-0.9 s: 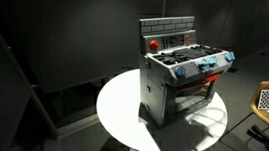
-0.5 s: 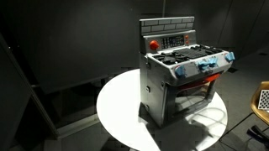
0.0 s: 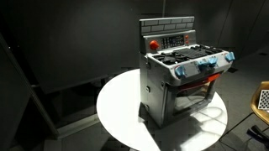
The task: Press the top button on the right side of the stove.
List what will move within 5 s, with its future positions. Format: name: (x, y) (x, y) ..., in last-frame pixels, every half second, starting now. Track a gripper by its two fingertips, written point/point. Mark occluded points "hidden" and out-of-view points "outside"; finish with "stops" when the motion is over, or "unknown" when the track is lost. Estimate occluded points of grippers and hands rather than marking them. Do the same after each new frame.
black robot gripper: outside (248, 49)/(267, 44) (233, 40)/(258, 37) (219, 38)/(243, 36) (212, 37)/(235, 35) (211, 37)/(234, 35) (205, 38)/(226, 38) (197, 38)/(217, 40) (189, 39)/(206, 41) (185, 39)/(202, 41) (185, 39)/(201, 41)

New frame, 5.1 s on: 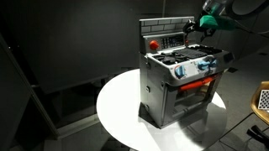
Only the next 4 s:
black robot gripper: (185, 39)/(201, 41) (188, 39)/(206, 41) (189, 37)/(207, 39) (188, 38)/(206, 40) (187, 39)/(205, 41) (188, 39)/(205, 41) (196, 35)/(214, 37) (212, 29)/(230, 29) (227, 22)/(245, 21)

